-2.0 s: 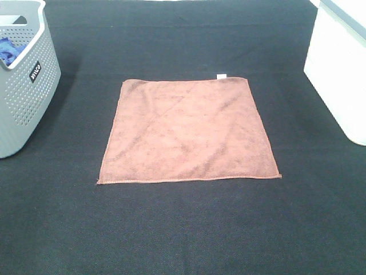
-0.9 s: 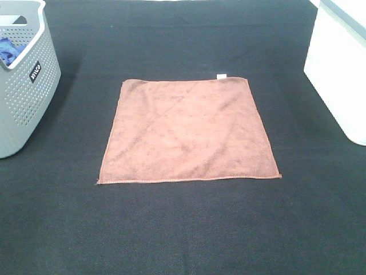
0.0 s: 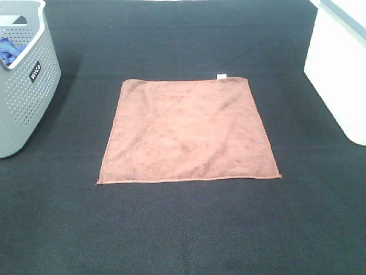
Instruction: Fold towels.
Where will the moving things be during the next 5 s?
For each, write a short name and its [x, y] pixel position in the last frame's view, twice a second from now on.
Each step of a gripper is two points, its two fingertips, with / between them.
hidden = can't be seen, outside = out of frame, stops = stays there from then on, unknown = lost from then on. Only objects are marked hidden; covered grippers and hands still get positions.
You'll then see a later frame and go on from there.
left gripper: outside outside outside outside outside outside [52, 157]/[20, 176] [82, 157]/[54, 177] [102, 156]/[78, 174] [125, 152]/[102, 170] [130, 158]/[121, 165]
right gripper: outside outside outside outside outside outside [304, 137]/[336, 150] [279, 140]/[312, 154] [261, 143]/[291, 159] [247, 146]/[278, 164] [245, 157]/[256, 164]

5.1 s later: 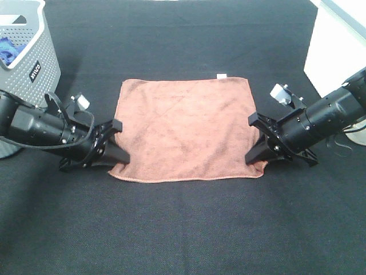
orange towel: [187, 132] [189, 135] [185, 144] [182, 140] [179, 120] [178, 114] [179, 117] [179, 118] [181, 118] [173, 114] [160, 107]
left gripper: [129, 160]/[126, 163] [122, 173]/[119, 176] [105, 179]/[102, 182] [100, 154]/[97, 157] [103, 101]/[101, 104] [109, 92]/[107, 96] [116, 101]/[103, 105] [122, 109]/[94, 115] [125, 115]/[113, 119] [116, 103]/[113, 105] [119, 77]/[115, 79]
right gripper: [246, 160]/[249, 163] [258, 162]/[261, 166] [263, 171]/[266, 175] [259, 148]/[262, 151] [246, 100]/[249, 104] [237, 93]/[240, 97] [239, 103]/[251, 110] [243, 106]/[272, 118] [245, 109]/[273, 119] stops

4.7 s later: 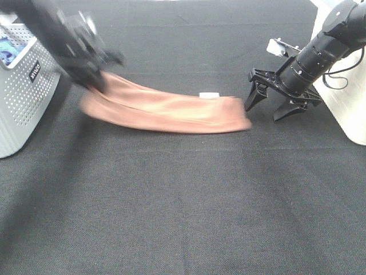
orange towel: [165, 109] [157, 106] [179, 113] [182, 114] stops
left gripper: [106, 88]/[103, 91] [130, 68]/[127, 70] [190, 88]/[186, 91] [206, 83]/[189, 93] [198, 60]/[175, 70] [172, 44]/[153, 58] [153, 33]/[136, 49] [152, 32]/[134, 47] [146, 13]/[127, 26] [142, 0]/[123, 13] outside
right gripper: [245, 110]/[274, 120] [245, 112]/[274, 121] [245, 113]/[274, 123] [243, 108]/[274, 118] [231, 88]/[270, 98] [194, 92]/[224, 104] [178, 97]/[202, 108] [218, 93]/[242, 104] [233, 81]/[261, 91] [266, 61]/[293, 66] [318, 34]/[335, 30]

